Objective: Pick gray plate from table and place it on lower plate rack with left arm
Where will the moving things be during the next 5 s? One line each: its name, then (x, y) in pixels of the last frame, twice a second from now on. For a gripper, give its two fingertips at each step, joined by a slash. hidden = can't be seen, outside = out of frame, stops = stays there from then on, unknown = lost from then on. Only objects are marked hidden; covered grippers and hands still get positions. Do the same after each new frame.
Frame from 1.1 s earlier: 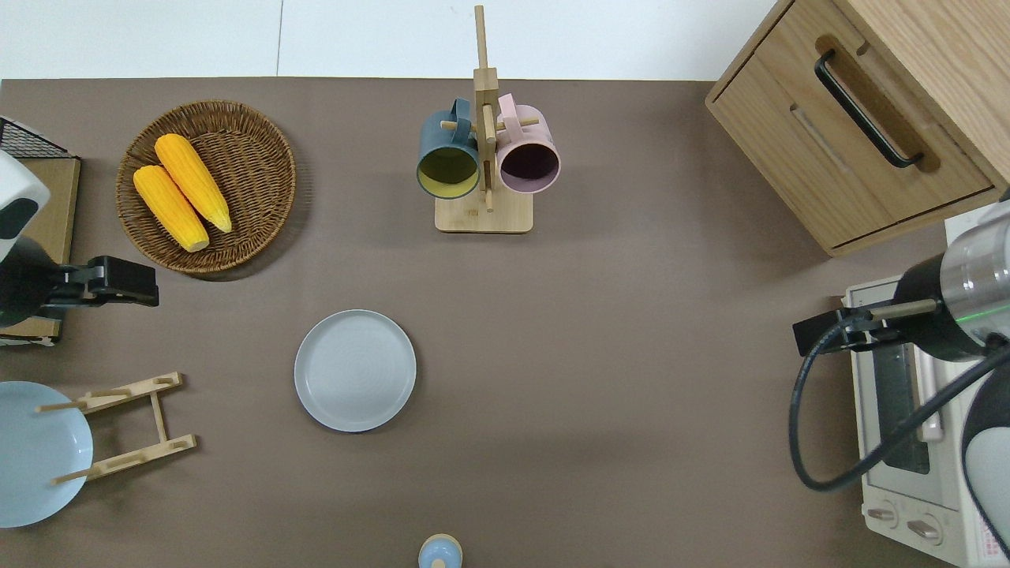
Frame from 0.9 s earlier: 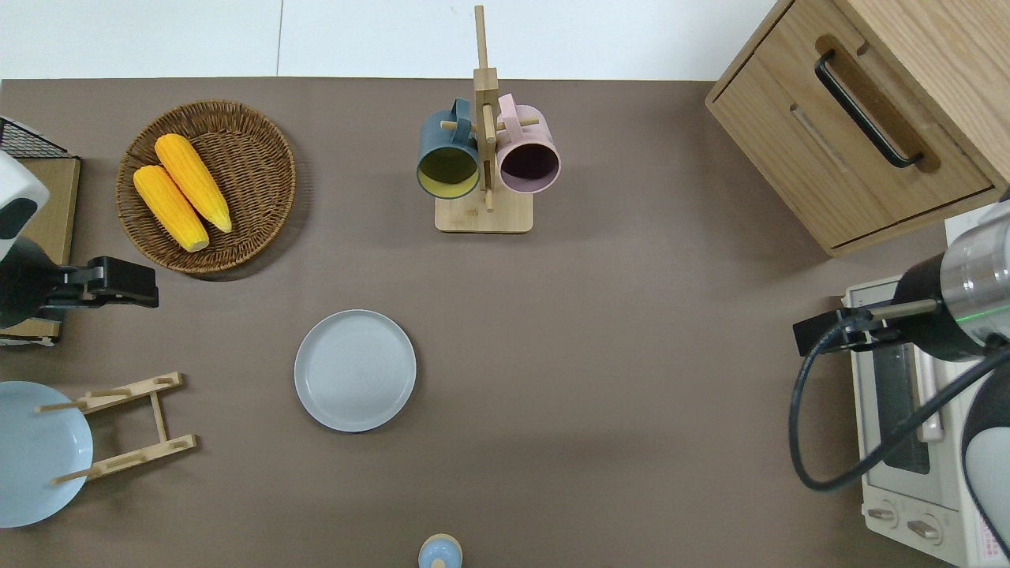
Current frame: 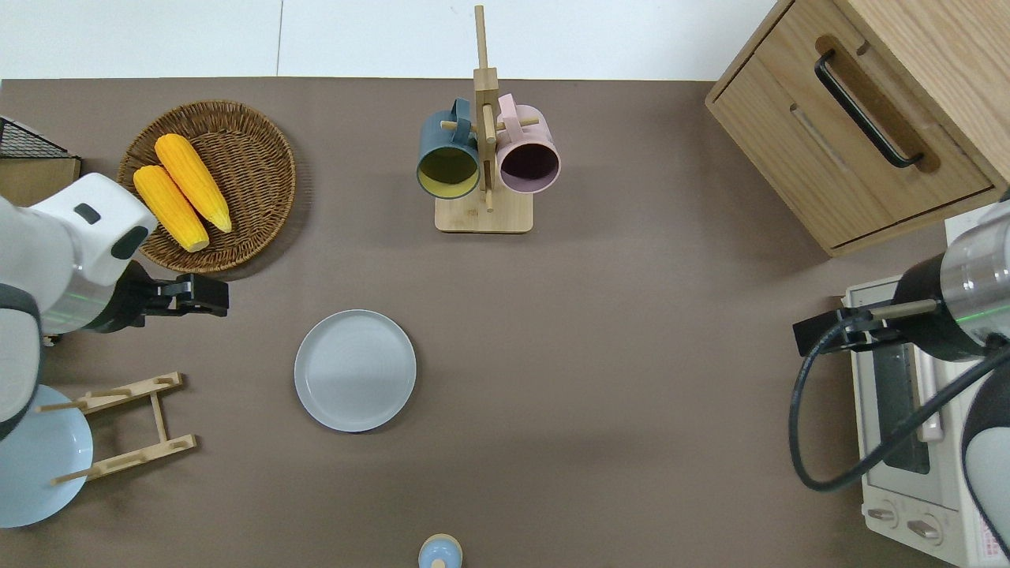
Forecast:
gray plate: (355, 369) (355, 369) (355, 369) (355, 369) (355, 369) (352, 364) (347, 355) (261, 352) (203, 378) (146, 407) (102, 425)
left gripper: (227, 297)/(227, 309) (273, 330)/(272, 341) (300, 352)/(297, 363) (313, 361)/(309, 373) (324, 367)/(320, 382) (319, 361)/(312, 379) (306, 350)/(297, 372) (228, 333)/(202, 366) (158, 363)/(138, 391) (89, 398)/(76, 417) (39, 421)/(30, 434)

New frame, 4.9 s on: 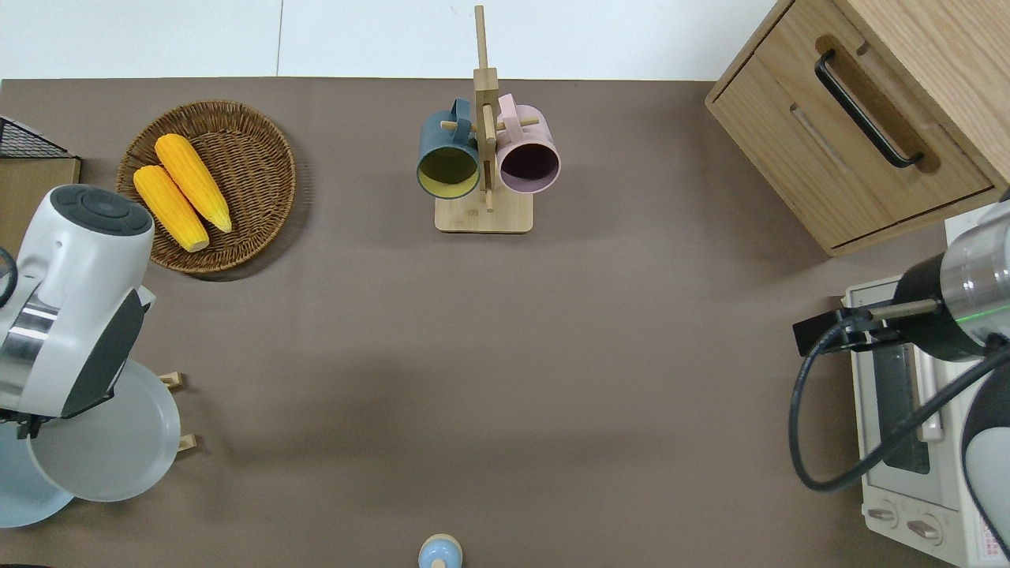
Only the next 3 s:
left gripper: (38, 423)/(30, 437) (41, 415)/(29, 428) (44, 417)/(32, 429) (189, 350)/(169, 371) (270, 305)/(251, 327) (265, 288)/(252, 307) (232, 278)/(226, 295)

